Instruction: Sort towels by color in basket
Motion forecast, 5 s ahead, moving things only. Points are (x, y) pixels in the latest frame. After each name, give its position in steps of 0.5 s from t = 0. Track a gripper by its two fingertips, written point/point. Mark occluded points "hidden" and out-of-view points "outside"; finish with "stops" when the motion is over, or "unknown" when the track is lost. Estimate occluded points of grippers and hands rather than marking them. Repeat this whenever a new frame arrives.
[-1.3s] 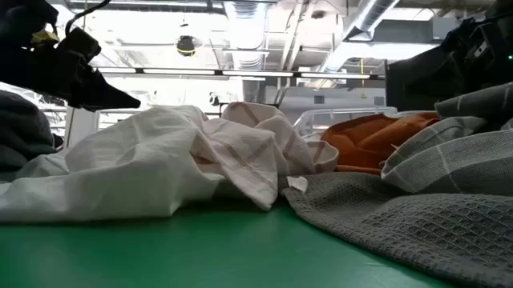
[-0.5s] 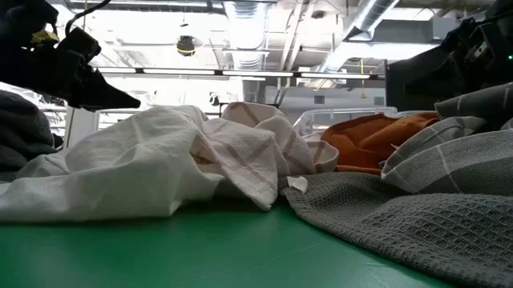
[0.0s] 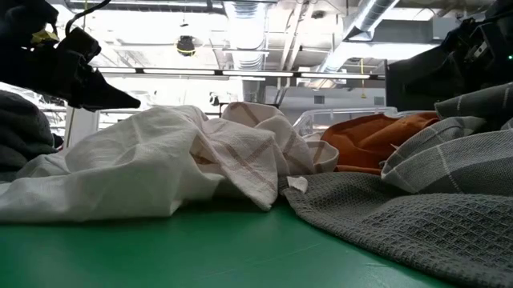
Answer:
dark gray towel: (18, 136) (18, 136) (18, 136) (18, 136) (18, 136) (18, 136) (18, 136) (18, 136) (18, 136) (18, 137) (19, 148)
robot's left gripper: (140, 112)/(140, 112) (140, 112)/(140, 112) (140, 110)/(140, 110) (148, 78)/(148, 78) (148, 77)/(148, 77) (138, 19)/(138, 19) (149, 7)/(149, 7) (144, 40)/(146, 36) (91, 43)/(82, 23) (11, 90)/outside outside
robot's right gripper: (403, 90)/(403, 91) (403, 90)/(403, 91) (403, 90)/(403, 91) (403, 90)/(403, 91) (402, 86)/(401, 87) outside outside (315, 18)/(315, 20) outside/(308, 5) outside/(321, 4) outside/(321, 1)

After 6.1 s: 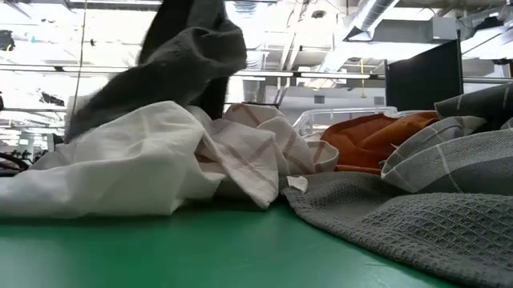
dark gray towel: (172, 72) (241, 56) (267, 52) (298, 31) (293, 37) (321, 36) (337, 56) (350, 82) (346, 130) stops
robot's left gripper: outside outside outside outside outside outside outside (291, 27)/(301, 12) (313, 34)/(321, 19) (332, 87)/(343, 76) (296, 67)/(307, 61)
robot's right gripper: outside outside outside outside outside outside (315, 14)/(316, 15) (328, 45)/(334, 50) (351, 25)/(358, 36) outside/(373, 3) (352, 40)/(354, 49)

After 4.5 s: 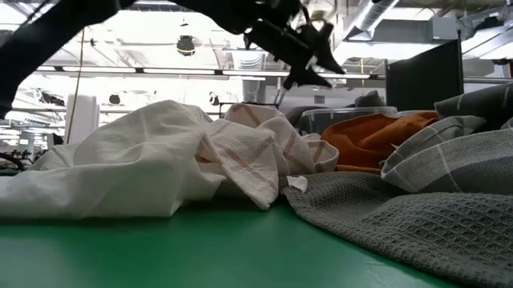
dark gray towel: (346, 130) (346, 130) (345, 131) (343, 134) (343, 133) (343, 133) (341, 132) (348, 133) (353, 137) (353, 141) (353, 142)
robot's left gripper: (332, 87)/(343, 76) (296, 67)/(307, 61) (252, 37)/(260, 32) (219, 11)/(228, 6) (211, 10)/(219, 5) (210, 10)/(219, 4) (210, 11)/(217, 5) outside (250, 3)/outside outside outside
robot's right gripper: outside/(373, 3) (352, 40)/(354, 49) (324, 109)/(325, 112) (333, 163)/(331, 162) (319, 100)/(318, 100) (291, 95)/(291, 96) (288, 112)/(289, 111) (345, 91)/(345, 91) (333, 139)/(333, 139) (341, 151)/(341, 151) (365, 101)/(362, 105)

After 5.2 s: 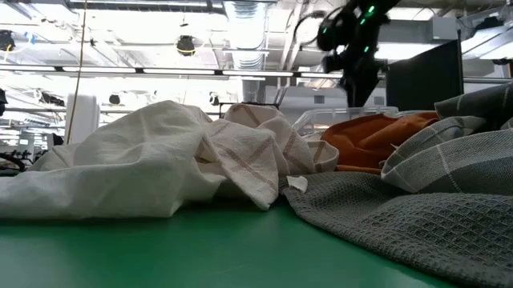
orange towel: (377, 142) (377, 142) (377, 142) (377, 142) (377, 142) (381, 130) (382, 109) (366, 89) (368, 87) (349, 82) (308, 57)
robot's left gripper: outside outside outside outside (189, 1)/outside (183, 16)/(186, 12) outside (331, 4)/outside (346, 1)/outside outside outside
robot's right gripper: (355, 113)/(351, 114) (337, 167)/(337, 166) (343, 102)/(344, 104) (381, 92)/(376, 103) (361, 86)/(349, 99) (400, 156)/(396, 157) (331, 66)/(331, 66) (325, 11)/(325, 11) outside outside outside

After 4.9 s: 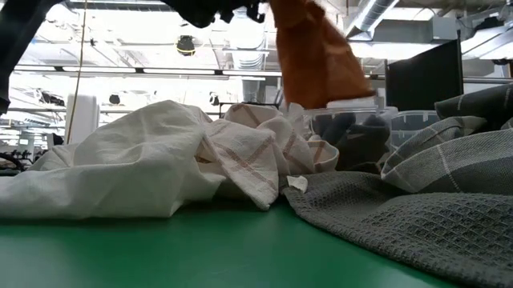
orange towel: (317, 58) (271, 53) (294, 56) (317, 59) (330, 57) (328, 46) (325, 51) (325, 65) (333, 70) (340, 76) (349, 92)
robot's left gripper: outside outside (341, 5)/(341, 5) outside outside outside outside (319, 3)/(319, 3) (308, 13)/(308, 13) (337, 7)/(337, 7) (355, 70)/(355, 70)

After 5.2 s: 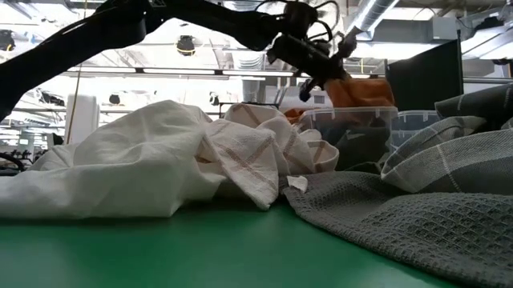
orange towel: (353, 101) (344, 110) (343, 104) (341, 108) (342, 112) (343, 130) stops
robot's left gripper: (353, 87)/(353, 87) (334, 113)/(340, 111) (317, 60)/(331, 50) (271, 27)/(282, 16) outside outside outside (255, 20)/(264, 3) (275, 18)/outside (258, 33)/(268, 14) outside
robot's right gripper: outside outside outside outside (331, 83)/(337, 84) (331, 164)/(329, 161) (337, 124)/(337, 122) (375, 71)/(375, 76) (420, 53)/(409, 75) outside (423, 73)/(422, 74)

